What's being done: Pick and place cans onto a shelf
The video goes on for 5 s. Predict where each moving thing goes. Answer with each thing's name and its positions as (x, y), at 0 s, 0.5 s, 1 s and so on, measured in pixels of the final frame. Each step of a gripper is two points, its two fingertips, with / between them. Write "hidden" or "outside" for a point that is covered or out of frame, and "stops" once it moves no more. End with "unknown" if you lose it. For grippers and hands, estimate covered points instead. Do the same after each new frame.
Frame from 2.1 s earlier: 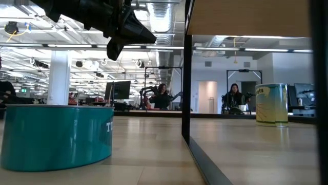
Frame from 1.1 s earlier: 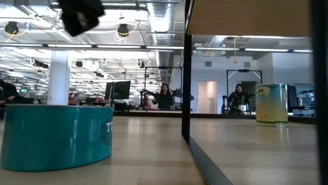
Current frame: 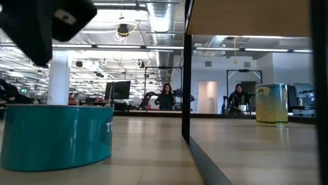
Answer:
teal oval can: (57, 138) (57, 136) (82, 44) hidden hidden hidden hidden hidden hidden hidden hidden
robot's left gripper: (53, 64)/(13, 56) (42, 123)/(22, 127) (51, 33)/(51, 32) outside outside outside outside outside outside outside outside
robot's right gripper: outside outside (224, 1)/(223, 1) (227, 7)/(227, 7) (232, 15)/(231, 15) (235, 17)/(235, 17) (237, 18)/(237, 18) (237, 18)/(237, 18) (246, 17)/(246, 17) (244, 27)/(244, 27) (254, 31)/(254, 31)

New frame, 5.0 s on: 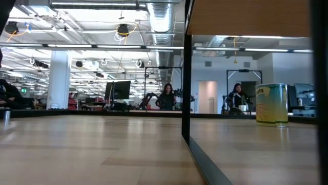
yellow-green carrot can: (272, 105) (272, 105) (272, 105) (275, 105) (292, 88) (301, 32) hidden hidden hidden hidden hidden
robot's right gripper: (254, 31)/(254, 31) (262, 49)/(262, 49) (277, 75)/(271, 76) (274, 94)/(271, 93) (291, 69)/(291, 69) outside outside outside outside outside outside

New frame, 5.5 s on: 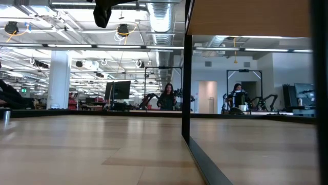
robot's left gripper: outside outside outside outside outside outside outside outside outside (125, 23)/(125, 23) (111, 38)/(111, 38)
robot's right gripper: outside outside outside outside outside outside outside outside outside (258, 23)/(258, 23) (254, 30)/(254, 31)

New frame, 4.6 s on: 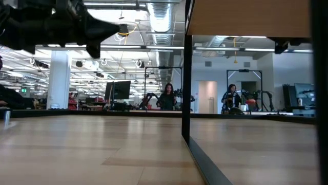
robot's left gripper: (120, 27)/(120, 27) (110, 39)/(110, 39) (98, 40)/(98, 40) (90, 48)/(90, 48) stops
robot's right gripper: (256, 29)/(256, 30) (254, 31)/(254, 31) (252, 41)/(252, 41) (251, 53)/(251, 53) (251, 55)/(250, 56) stops

